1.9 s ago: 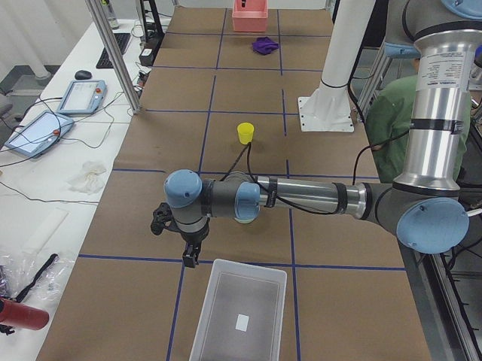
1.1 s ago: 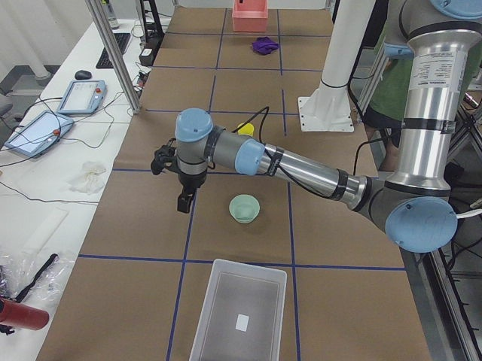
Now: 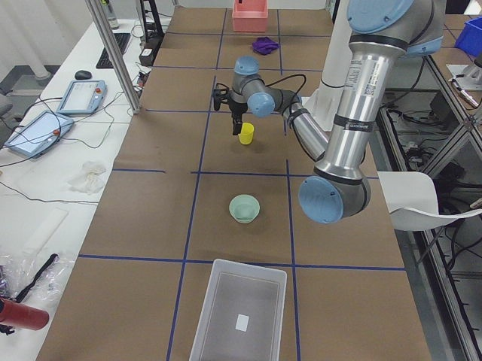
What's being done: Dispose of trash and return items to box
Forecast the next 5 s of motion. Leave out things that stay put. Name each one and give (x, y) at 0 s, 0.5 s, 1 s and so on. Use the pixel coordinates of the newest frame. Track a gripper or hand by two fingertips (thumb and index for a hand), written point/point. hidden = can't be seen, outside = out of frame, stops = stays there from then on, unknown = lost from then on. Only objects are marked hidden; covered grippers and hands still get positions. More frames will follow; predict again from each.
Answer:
yellow cup: (246, 133) (246, 133) (246, 133) (239, 130) (227, 124) (215, 118) (206, 120) (201, 127) (198, 132) (193, 149) (187, 175)
left gripper: (236, 135)/(238, 132) (245, 141)/(247, 138) (250, 143)/(252, 140) (244, 140)/(246, 137) (231, 133)/(233, 129) (218, 126)/(219, 122) (206, 127)/(208, 123) (199, 134)/(201, 130) (196, 138)/(197, 134) (189, 155)/(191, 151) (181, 181)/(183, 177)
right gripper: outside outside outside outside outside (256, 27)/(258, 25) (259, 32)/(260, 30) (263, 39)/(264, 37) (265, 44)/(266, 42) (265, 42)/(265, 40) (263, 35)/(263, 33)

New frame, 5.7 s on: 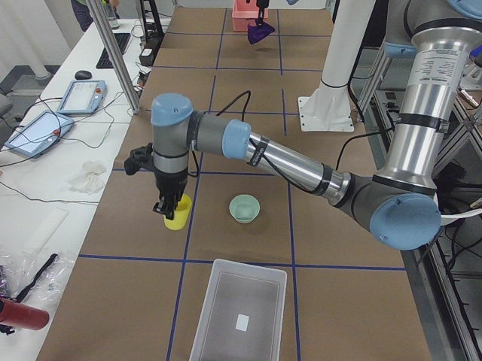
yellow cup: (177, 212) hidden hidden hidden (245, 287) stops
purple cloth: (259, 32) (255, 21) (252, 9) (249, 1) (247, 0) hidden hidden (245, 10) (245, 13) stops
left gripper: (168, 218)/(171, 214) (194, 252)/(197, 248) (221, 286)/(223, 281) (236, 308)/(239, 302) (225, 294)/(229, 289) (220, 268)/(224, 263) (221, 243)/(224, 237) (223, 223)/(226, 218) (231, 228)/(234, 222) (240, 232)/(243, 227) (242, 230)/(245, 225)
human hand: outside outside outside (48, 30)/(53, 32) (19, 23)/(24, 28) (15, 18)/(21, 24) (21, 26)/(27, 31) (26, 32)/(32, 37) (30, 32)/(36, 36) (34, 32)/(39, 35) outside

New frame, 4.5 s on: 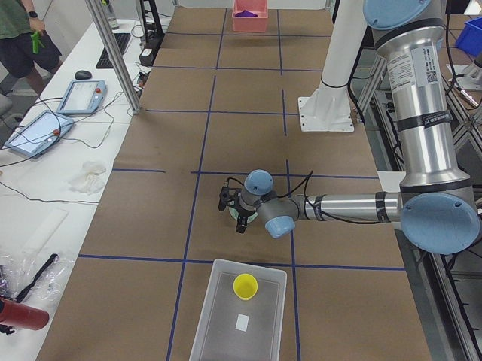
pale green bowl: (244, 208) hidden hidden hidden (210, 235) hidden hidden hidden (240, 345) stops
left gripper: (240, 232)/(242, 227) (242, 230)/(245, 225) (245, 227)/(247, 223) (247, 224)/(248, 221) (211, 250)/(213, 246) (208, 299)/(210, 295) (223, 359)/(224, 356) (227, 359)/(228, 357) (230, 357)/(231, 355) (223, 324)/(225, 321) (216, 291)/(219, 286)
human hand: (34, 32)/(39, 35) outside outside outside outside outside (40, 23)/(44, 28) (42, 25)/(46, 29) (43, 27)/(47, 30) (40, 29)/(45, 32) (38, 31)/(43, 34)

